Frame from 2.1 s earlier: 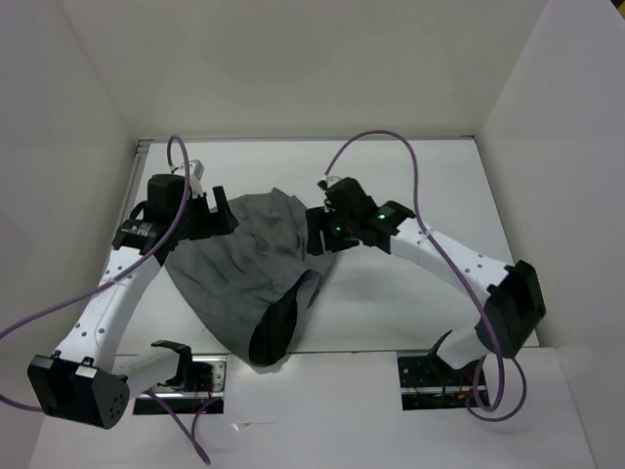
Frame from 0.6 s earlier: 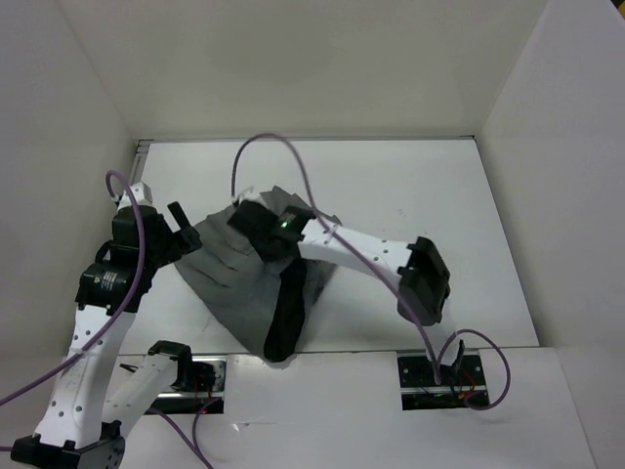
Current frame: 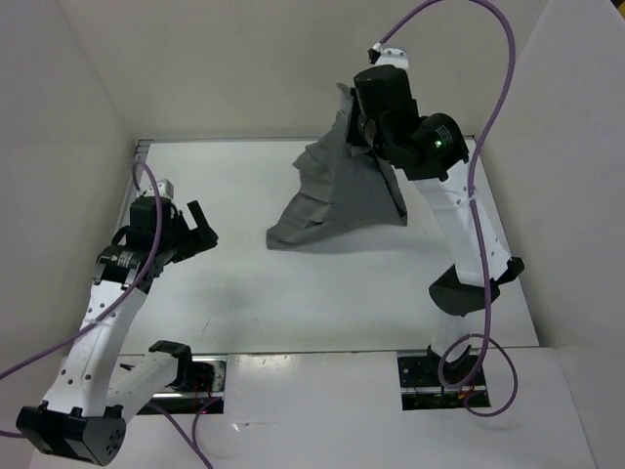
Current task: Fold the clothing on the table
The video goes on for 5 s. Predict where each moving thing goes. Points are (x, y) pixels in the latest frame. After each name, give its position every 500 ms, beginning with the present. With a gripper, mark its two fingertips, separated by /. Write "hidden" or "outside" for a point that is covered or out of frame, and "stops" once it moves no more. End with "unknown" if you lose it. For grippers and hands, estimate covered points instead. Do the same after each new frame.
grey pleated skirt: (340, 188) (311, 185) (293, 190) (309, 207) (310, 209) (310, 210) (311, 211) (313, 208) (310, 203) (316, 173) (321, 189)
robot's left gripper: (183, 247)/(215, 235) (189, 245)/(221, 234) (199, 242)/(229, 232) (219, 243)/(245, 232) (246, 256)/(257, 250) (257, 266)/(264, 261) (266, 270)/(272, 265) (260, 250)/(260, 250) (250, 268)/(250, 268) (238, 136)/(238, 136) (230, 190)/(230, 190)
robot's right gripper: (351, 125)/(351, 125) (267, 180)/(267, 180) (366, 71)/(366, 71) (383, 250)/(383, 250) (382, 251)/(382, 251) (381, 250)/(381, 250) (382, 251)/(382, 251) (389, 250)/(389, 250) (384, 255)/(384, 255) (392, 134)/(392, 134) (389, 188)/(389, 188)

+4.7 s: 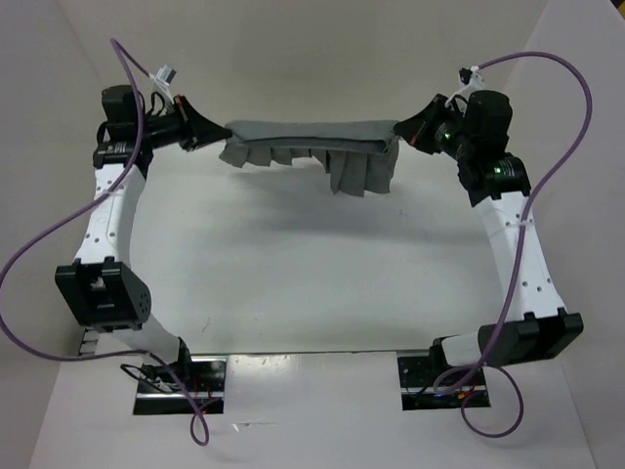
grey pleated skirt: (322, 150) (320, 221) (311, 235) (299, 192) (302, 228) (304, 251) (304, 242) (308, 256) (314, 255) (315, 247) (317, 242)
robot's left gripper: (230, 133)/(230, 133) (223, 201)/(223, 201) (230, 197)/(230, 197) (220, 148)/(220, 148) (244, 276)/(244, 276) (241, 284)/(241, 284) (235, 263)/(235, 263) (235, 286)/(235, 286) (234, 250)/(234, 250) (236, 233)/(236, 233) (248, 231)/(248, 231)
robot's right gripper: (399, 126)/(399, 126) (396, 211)/(396, 211) (373, 189)/(373, 189) (391, 136)/(391, 136) (377, 277)/(377, 277) (376, 278)/(376, 278) (374, 256)/(374, 256) (382, 289)/(382, 289) (376, 267)/(376, 267) (371, 259)/(371, 259) (369, 289)/(369, 289)

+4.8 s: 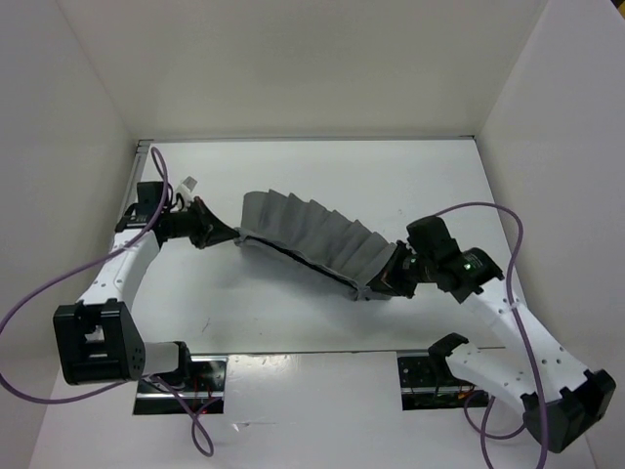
grey pleated skirt: (315, 242) (320, 242) (325, 240) (326, 240) (326, 240) (323, 238) (307, 239) stops
robot's left gripper: (238, 234)/(238, 234) (264, 215)/(264, 215) (270, 211)/(270, 211) (266, 170)/(276, 159) (285, 202)/(285, 202) (276, 228)/(276, 228) (257, 247)/(257, 247) (269, 205)/(269, 205) (292, 227)/(292, 227) stops
robot's right gripper: (368, 287)/(368, 287) (374, 285)/(374, 285) (382, 258)/(382, 258) (387, 210)/(397, 220) (385, 238)/(397, 250) (368, 249)/(379, 256) (366, 216)/(378, 223) (377, 232)/(377, 232) (368, 240)/(368, 240) (365, 245)/(365, 245) (350, 264)/(350, 264)

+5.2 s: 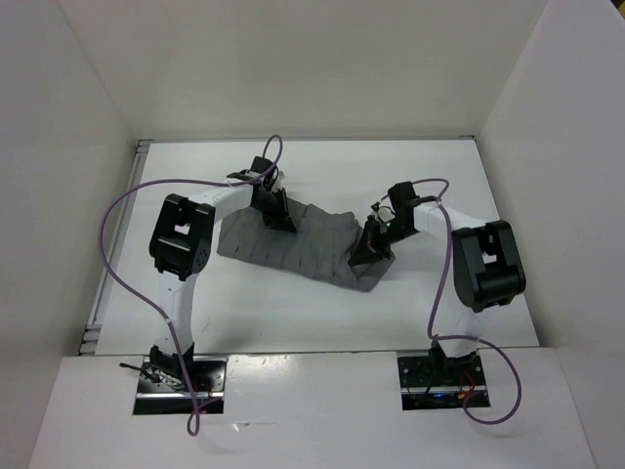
grey pleated skirt: (305, 243) (305, 243) (301, 244) (297, 247) (296, 258) (294, 263) (295, 256) (296, 250) stops
robot's left gripper: (294, 231)/(294, 231) (293, 230)/(293, 230) (289, 232)/(289, 232) (286, 231)/(286, 231) (284, 232)/(284, 232) (266, 196)/(280, 191) (230, 208)/(244, 201) (231, 224)/(245, 216) (228, 226)/(242, 218) (217, 207)/(229, 200) (239, 203)/(240, 202)
robot's right gripper: (349, 264)/(349, 264) (350, 250)/(356, 253) (345, 251)/(355, 256) (337, 262)/(337, 262) (335, 288)/(336, 288) (338, 298)/(345, 300) (363, 285)/(367, 286) (372, 226)/(379, 228) (339, 264)/(347, 268) (335, 245)/(346, 249) (339, 242)/(349, 246)

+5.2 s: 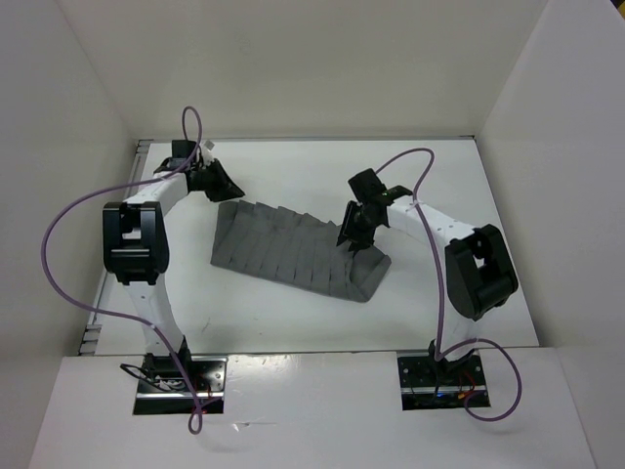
grey pleated skirt: (296, 250) (296, 250) (295, 250) (297, 250) (303, 250) (308, 251) (311, 251) (310, 251) (309, 252) (312, 247) (323, 235)
robot's left gripper: (243, 194)/(243, 194) (247, 206)/(247, 206) (244, 212)/(244, 212) (243, 213)/(243, 213) (243, 213)/(243, 213) (242, 213)/(242, 213) (240, 210)/(244, 207) (262, 188)/(269, 184) (263, 195)/(270, 191) (266, 203)/(272, 198) (320, 251)/(320, 251)
robot's right gripper: (339, 244)/(349, 248) (340, 241)/(356, 247) (342, 234)/(358, 239) (346, 232)/(346, 232) (357, 240)/(357, 240) (369, 237)/(370, 237) (373, 254)/(386, 261) (366, 267)/(388, 281) (363, 286)/(387, 300) (369, 275)/(369, 275) (389, 250)/(389, 250)

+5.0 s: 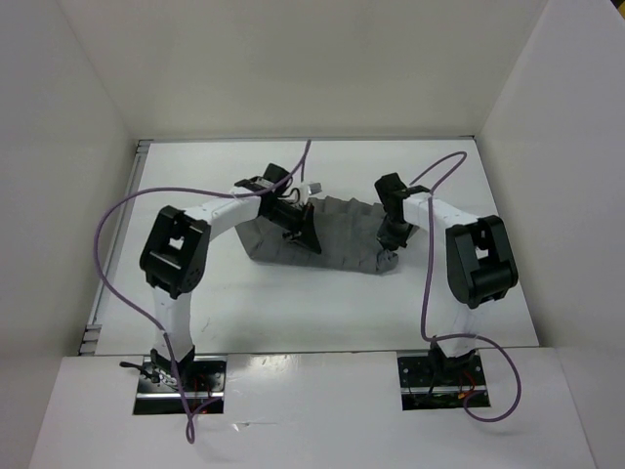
grey pleated skirt: (323, 234) (323, 234) (320, 234) (319, 231) (317, 228) (315, 226) (312, 227) (309, 227) (308, 228) stops
robot's left gripper: (320, 251)/(320, 251) (329, 246)/(329, 246) (346, 254)/(346, 254) (330, 239)/(339, 238) (244, 212)/(252, 209) (267, 232)/(273, 229) (282, 235)/(288, 233) (261, 225)/(270, 222) (296, 193)/(298, 192) (292, 229)/(294, 228) (267, 249)/(270, 247)
robot's right gripper: (389, 250)/(389, 250) (386, 249)/(386, 249) (371, 208)/(371, 208) (366, 206)/(366, 206) (365, 210)/(365, 210) (339, 211)/(339, 211) (306, 226)/(306, 226) (271, 214)/(286, 216) (310, 179)/(319, 182) (340, 195)/(349, 199) (342, 202)/(354, 207)

